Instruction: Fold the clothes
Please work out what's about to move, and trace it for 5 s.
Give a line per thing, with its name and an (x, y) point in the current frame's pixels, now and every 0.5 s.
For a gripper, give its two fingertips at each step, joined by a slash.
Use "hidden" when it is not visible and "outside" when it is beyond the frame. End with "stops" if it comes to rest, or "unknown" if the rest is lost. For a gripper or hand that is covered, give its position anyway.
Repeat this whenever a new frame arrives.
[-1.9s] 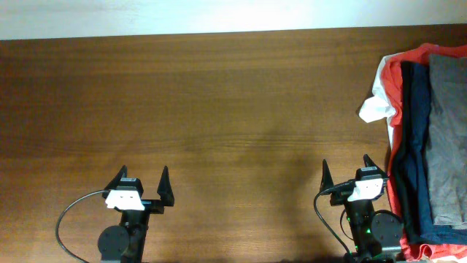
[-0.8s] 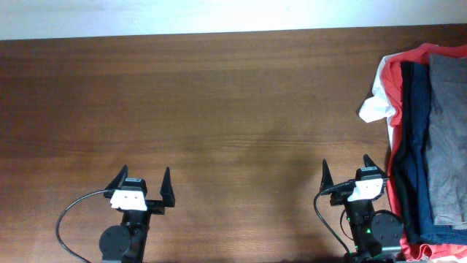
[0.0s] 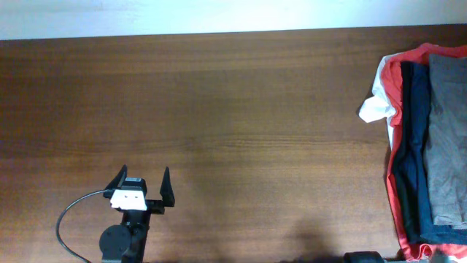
grey shorts: (451, 140) (451, 140) (451, 140) (451, 140) (451, 140) (432, 140) (338, 136) (244, 133) (225, 132) stops
robot's right gripper: (440, 239)/outside (429, 42)/outside (454, 87)/outside (421, 84)/(446, 87) (428, 90)/(455, 95) (435, 93)/(455, 97) (451, 34)/(452, 34) (159, 168)/(173, 153) (284, 117)/(284, 117) (308, 102)/(323, 107) (293, 105)/(304, 107)

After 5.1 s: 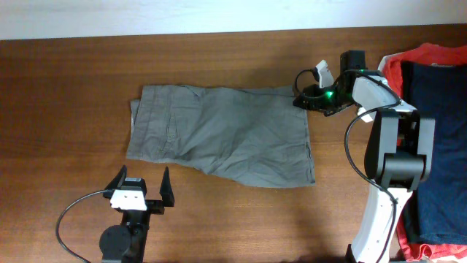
grey shorts: (225, 132) (225, 132) (226, 132) (227, 131) (227, 132) (225, 132) (223, 133) (212, 104) (214, 127) (209, 125) (203, 122)
robot's left gripper: (126, 166)/(166, 168) (126, 166)/(166, 168) (116, 148)/(160, 153) (99, 93)/(130, 88) (150, 89)/(163, 90) (143, 76)/(143, 75) (151, 153)/(152, 153) (145, 110)/(145, 110) (136, 154)/(136, 154) (142, 125)/(142, 125) (134, 158)/(135, 158)
robot's right gripper: (294, 103)/(303, 105) (299, 103)/(300, 103) (300, 102)/(300, 102) (300, 102)/(300, 102) (300, 102)/(301, 102) (300, 100)/(300, 100) (286, 147)/(287, 147) (276, 101)/(276, 101) (308, 156)/(308, 156) (286, 132)/(286, 132) (301, 158)/(304, 159)

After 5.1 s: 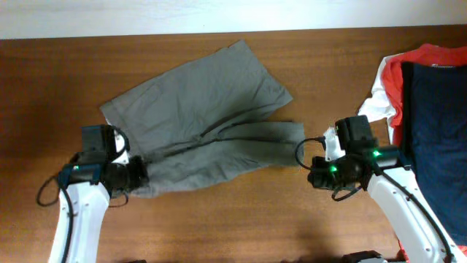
grey shorts: (202, 122) (204, 128) (204, 119) (203, 107) (203, 107) (204, 108) (206, 122) (206, 129) stops
robot's left gripper: (137, 174)/(139, 173) (121, 142)/(141, 134) (144, 143)/(144, 143) (139, 101)/(139, 101) (126, 143)/(160, 129) (122, 146)/(157, 131) (117, 148)/(153, 134) (145, 171)/(145, 171) (146, 198)/(146, 198) (145, 185)/(145, 185) (143, 202)/(143, 202)
robot's right gripper: (308, 177)/(312, 177) (291, 151)/(304, 152) (272, 132)/(272, 131) (271, 139)/(284, 138) (256, 172)/(270, 173) (268, 158)/(268, 158) (292, 216)/(305, 214) (270, 203)/(270, 203) (251, 202)/(264, 200) (272, 194)/(272, 194) (278, 207)/(278, 207)

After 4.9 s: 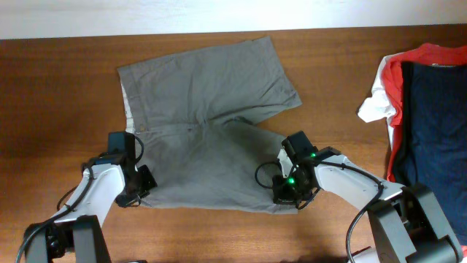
grey shorts: (207, 129) (208, 136) (217, 136) (231, 136) (233, 136) (234, 136) (234, 136) (234, 136) (234, 136) (232, 137) (230, 138)
robot's left gripper: (143, 195)/(143, 195) (124, 125)/(124, 125) (135, 134)/(135, 134) (135, 135)/(135, 135) (146, 127)/(168, 119) (156, 133)/(160, 132) (162, 135)/(170, 132) (163, 138)/(163, 138) (162, 137)/(171, 133) (163, 138)/(163, 138) (132, 125)/(157, 112)
robot's right gripper: (276, 202)/(276, 202) (287, 91)/(287, 91) (286, 106)/(287, 106) (317, 113)/(317, 113) (317, 108)/(353, 117) stops

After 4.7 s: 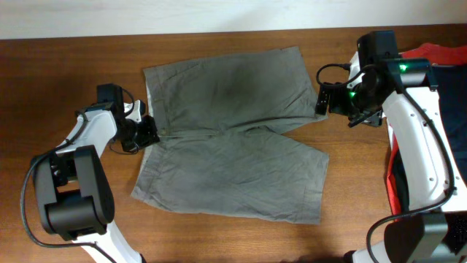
grey shorts: (231, 137) (229, 138) (228, 138) (228, 138) (228, 137) (235, 133) (239, 131) stops
robot's left gripper: (158, 140)/(158, 140) (122, 109)/(152, 95) stops
robot's right gripper: (317, 108)/(353, 117) (317, 108)/(353, 116) (348, 153)/(349, 153) (320, 158)/(320, 158) (328, 135)/(328, 136) (313, 136)/(313, 136) (322, 143)/(341, 149) (324, 183)/(341, 193) (317, 191)/(334, 203) (323, 197)/(340, 207) (325, 196)/(331, 200)

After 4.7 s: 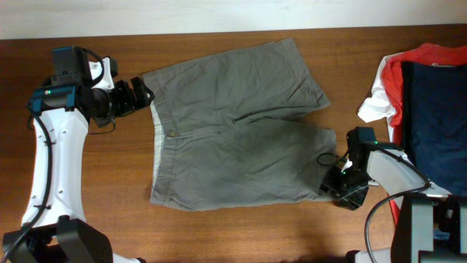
grey shorts: (239, 131) (239, 131) (239, 131) (239, 131) (239, 131) (238, 134) (236, 140) (235, 146) (240, 133) (225, 127) (222, 126)
robot's left gripper: (122, 110)/(152, 95) (122, 110)/(152, 95) (130, 138)/(151, 127) (146, 214)/(159, 204) (155, 214)/(168, 200) (160, 206)/(162, 204) (161, 206)/(161, 206) (152, 217)/(152, 217) (137, 151)/(137, 151) (125, 129)/(125, 129) (115, 133)/(135, 113)
robot's right gripper: (320, 194)/(337, 205) (328, 198)/(328, 198) (328, 196)/(328, 196) (328, 196)/(328, 196) (328, 196)/(328, 196) (328, 196)/(328, 196) (328, 196)/(328, 196) (349, 187)/(349, 187) (345, 111)/(345, 111) (308, 82)/(308, 82) (275, 66)/(295, 66)

